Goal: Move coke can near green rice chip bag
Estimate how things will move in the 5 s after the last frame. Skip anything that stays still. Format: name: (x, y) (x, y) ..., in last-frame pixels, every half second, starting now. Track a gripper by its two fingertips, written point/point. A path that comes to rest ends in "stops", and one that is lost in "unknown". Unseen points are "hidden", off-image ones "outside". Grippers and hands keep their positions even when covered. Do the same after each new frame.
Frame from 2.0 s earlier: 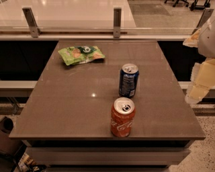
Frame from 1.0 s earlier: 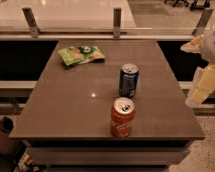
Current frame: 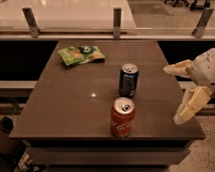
red coke can: (123, 118) (123, 118) (123, 118) (123, 118) (123, 118) (123, 118) (123, 118) (122, 116) (121, 116) (123, 112) (128, 98)
white robot gripper with yellow fingers: (164, 69)/(176, 121) (158, 73)/(171, 126) (153, 75)/(164, 129) (145, 79)/(151, 134) (136, 86)/(138, 140) (131, 94)/(130, 140) (126, 104)/(121, 128) (126, 104)/(120, 125) (125, 104)/(119, 125) (127, 100)/(120, 120) (131, 87)/(125, 106)

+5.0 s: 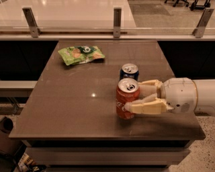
red coke can: (128, 98) (138, 84) (149, 71) (151, 53) (153, 35) (150, 22) (138, 20) (130, 27) (124, 38) (120, 47) (117, 50)
white robot gripper with yellow fingers: (131, 87)/(125, 106) (143, 74)/(136, 92) (155, 60)/(147, 78) (156, 43)/(148, 59) (158, 26)/(149, 40) (155, 15)/(146, 26) (142, 13)/(134, 22) (133, 21)/(125, 29) (126, 32)/(119, 40) (122, 41)/(115, 49) (119, 45)/(112, 52)

